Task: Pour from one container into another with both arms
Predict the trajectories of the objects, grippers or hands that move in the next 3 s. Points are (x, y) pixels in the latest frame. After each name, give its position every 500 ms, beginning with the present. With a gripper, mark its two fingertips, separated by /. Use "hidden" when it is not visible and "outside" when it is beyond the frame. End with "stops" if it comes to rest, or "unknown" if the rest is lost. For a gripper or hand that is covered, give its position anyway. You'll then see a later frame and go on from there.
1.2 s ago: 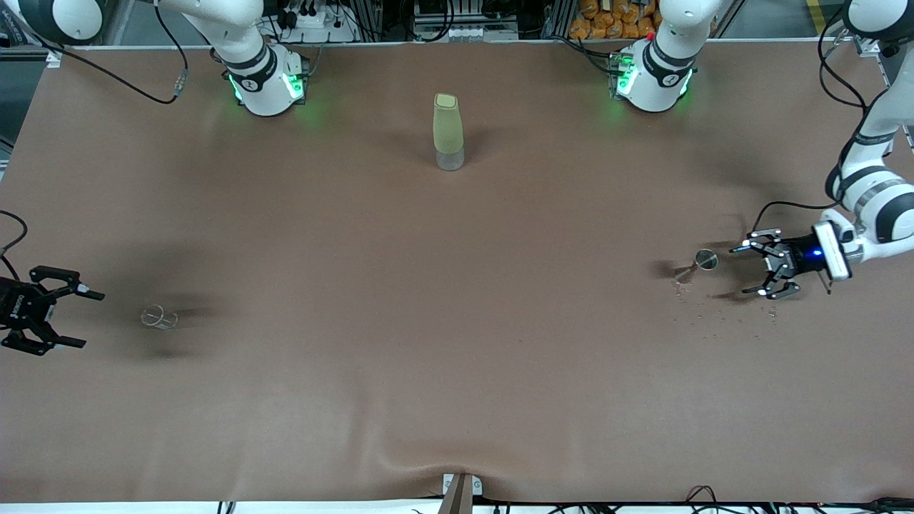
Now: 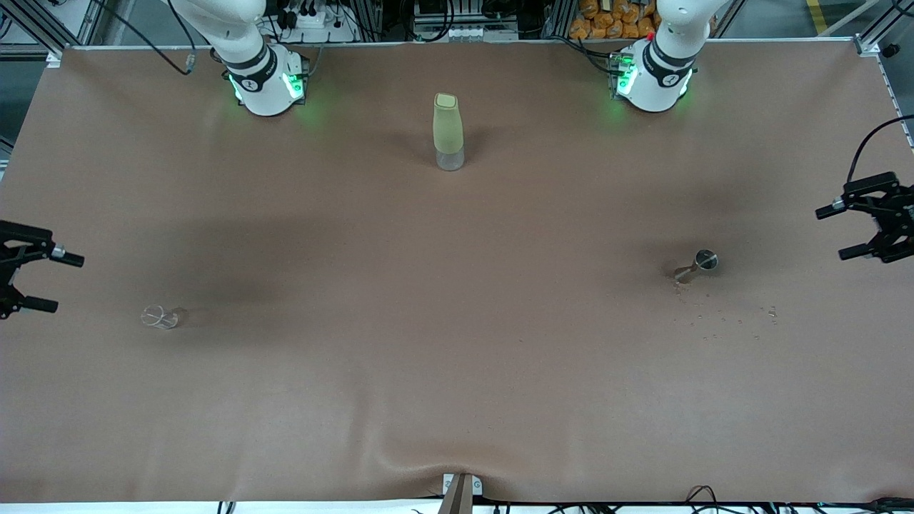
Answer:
robot's left gripper: (817, 218)/(839, 255) (839, 203)/(871, 233) (822, 203)/(860, 227) (800, 203)/(845, 220) (786, 201)/(836, 209) (797, 197)/(857, 199) (781, 195)/(842, 198)
robot's right gripper: (59, 307)/(85, 265) (51, 262)/(93, 225) (50, 188)/(103, 170) (52, 157)/(113, 159) (5, 161)/(65, 169) outside/(54, 176) (5, 177)/(63, 183)

